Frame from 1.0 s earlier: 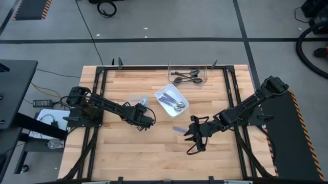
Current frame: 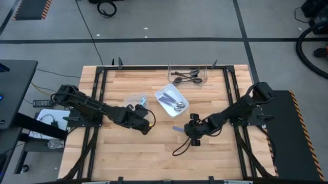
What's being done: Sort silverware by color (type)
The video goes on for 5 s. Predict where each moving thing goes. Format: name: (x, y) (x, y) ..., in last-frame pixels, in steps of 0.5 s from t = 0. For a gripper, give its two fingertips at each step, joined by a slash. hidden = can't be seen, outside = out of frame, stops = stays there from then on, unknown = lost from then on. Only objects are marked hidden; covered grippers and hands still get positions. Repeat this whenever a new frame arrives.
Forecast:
purple-handled spoon: (184, 131) (184, 131) (184, 131) (184, 131) (184, 131) (185, 136) (185, 135) (180, 118) (175, 100) stops
robot's left gripper: (142, 116)/(145, 120) (150, 124)/(152, 128) (159, 129)/(160, 134) (159, 121)/(161, 126) (159, 118)/(161, 123) (159, 117)/(161, 122) (159, 117)/(161, 122) (160, 118)/(162, 123) (162, 127)/(164, 132) (161, 131)/(163, 136) (159, 127)/(162, 132)
robot's right gripper: (187, 133)/(187, 129) (187, 131)/(187, 127) (186, 131)/(186, 130) (185, 131)/(185, 130) (186, 133)/(186, 132) (186, 139)/(186, 138) (186, 137)/(186, 136) (184, 119)/(185, 118) (179, 102)/(179, 101) (174, 97)/(174, 96) (174, 102)/(174, 101)

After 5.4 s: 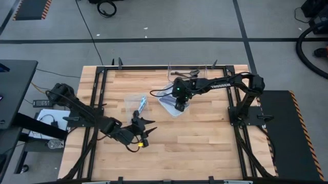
robot's left gripper: (155, 122)/(157, 128) (149, 114)/(151, 120) (150, 110)/(151, 116) (143, 109)/(144, 115) (131, 105)/(132, 110) (129, 115)/(129, 119) (125, 114)/(125, 118) stops
robot's right gripper: (176, 103)/(177, 101) (178, 103)/(179, 98) (184, 108)/(185, 102) (192, 102)/(192, 97) (203, 97)/(203, 93) (206, 97)/(206, 94) (202, 100)/(202, 97) stops

